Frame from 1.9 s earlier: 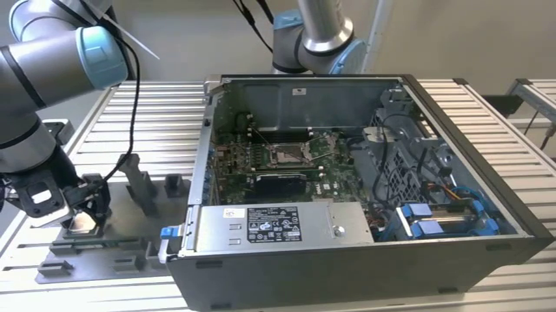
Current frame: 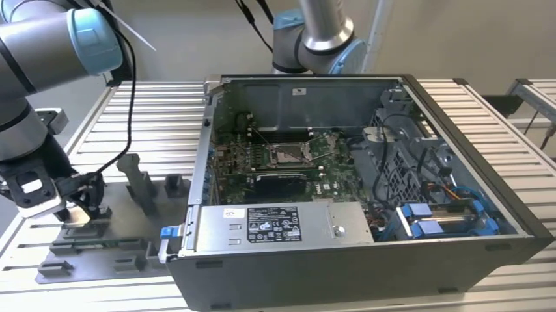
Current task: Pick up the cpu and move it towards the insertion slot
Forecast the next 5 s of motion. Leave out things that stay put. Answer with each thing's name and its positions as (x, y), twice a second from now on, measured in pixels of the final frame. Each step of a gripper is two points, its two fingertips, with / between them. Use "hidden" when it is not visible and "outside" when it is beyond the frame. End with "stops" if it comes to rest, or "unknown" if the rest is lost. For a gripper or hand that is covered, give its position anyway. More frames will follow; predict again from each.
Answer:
square silver CPU: (76, 217) (70, 210) (65, 203) (58, 194) (50, 185) (43, 178) (36, 169) (32, 162) (31, 156) (29, 150) (26, 144)
black two-finger gripper: (63, 218)/(94, 215) (57, 211)/(89, 209) (51, 204)/(84, 202) (43, 195)/(77, 192) (35, 186)/(70, 183) (28, 178)/(64, 175) (20, 169)/(58, 166) (16, 162)/(55, 159) (14, 156)/(54, 153) (13, 150)/(52, 147) (10, 143)/(50, 140)

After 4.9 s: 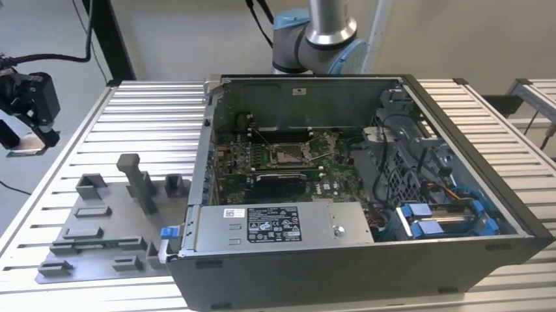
square silver CPU: (28, 146) (19, 135) (14, 129) (13, 127) (17, 127) (20, 127) (24, 127) (30, 127) (36, 127) (43, 127) (50, 126)
black two-finger gripper: (11, 145)/(51, 142) (3, 134)/(43, 132) (0, 127)/(39, 126) (0, 126)/(38, 124) (2, 126)/(42, 124) (5, 126)/(45, 124) (7, 126)/(49, 124) (13, 126)/(54, 123) (20, 126)/(61, 123) (26, 126)/(67, 123) (33, 125)/(74, 123)

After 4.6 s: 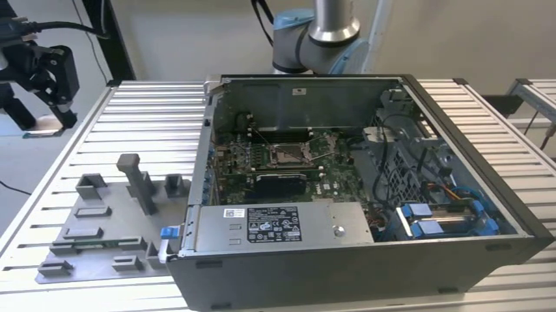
square silver CPU: (44, 127) (51, 126) (58, 126) (65, 126) (71, 126) (78, 126) (86, 125) (96, 125) (107, 125) (117, 125) (129, 124)
black two-finger gripper: (28, 126)/(69, 123) (35, 125)/(75, 123) (41, 125)/(82, 123) (48, 125)/(88, 122) (54, 125)/(94, 122) (62, 125)/(101, 122) (71, 125)/(110, 122) (81, 125)/(119, 122) (91, 124)/(129, 122) (101, 124)/(140, 121) (112, 124)/(151, 121)

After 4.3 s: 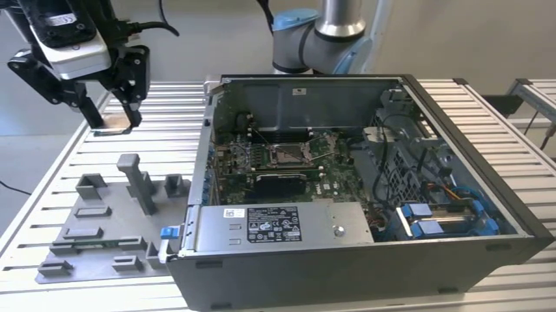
square silver CPU: (113, 125) (124, 124) (135, 123) (148, 123) (161, 123) (173, 122) (185, 122) (198, 122) (210, 121) (221, 121) (233, 120)
black two-finger gripper: (96, 124)/(135, 121) (108, 124)/(146, 121) (119, 124)/(157, 121) (131, 124)/(169, 121) (143, 123)/(181, 121) (156, 123)/(194, 121) (168, 123)/(206, 120) (180, 123)/(218, 120) (191, 122)/(230, 120) (203, 122)/(241, 120) (214, 122)/(252, 120)

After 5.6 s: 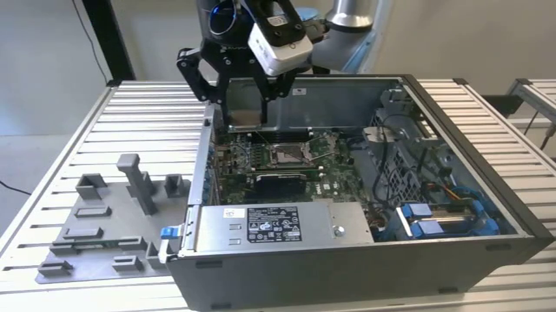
square silver CPU: (245, 120) (254, 120) (267, 120) (278, 119) (289, 119) (300, 118) (311, 118) (316, 118) (316, 118) (314, 116) (313, 114)
black two-finger gripper: (227, 121)/(264, 120) (235, 121)/(273, 120) (248, 121)/(286, 120) (260, 120)/(297, 119) (271, 120)/(308, 119) (282, 120)/(319, 118) (294, 120)/(329, 118) (299, 120)/(334, 118) (299, 120)/(334, 118) (298, 118)/(332, 117) (296, 116)/(330, 115)

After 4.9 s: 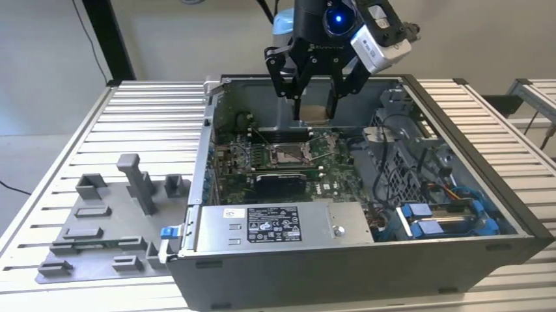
square silver CPU: (313, 114) (312, 112) (311, 110) (310, 106) (309, 103) (308, 100) (306, 95) (303, 90) (300, 85) stops
black two-finger gripper: (296, 116)/(330, 115) (295, 114)/(329, 113) (295, 112)/(328, 111) (294, 107)/(326, 107) (293, 104)/(325, 103) (292, 101)/(324, 101) (290, 97)/(321, 96) (288, 92)/(318, 91) (286, 87)/(315, 86) stops

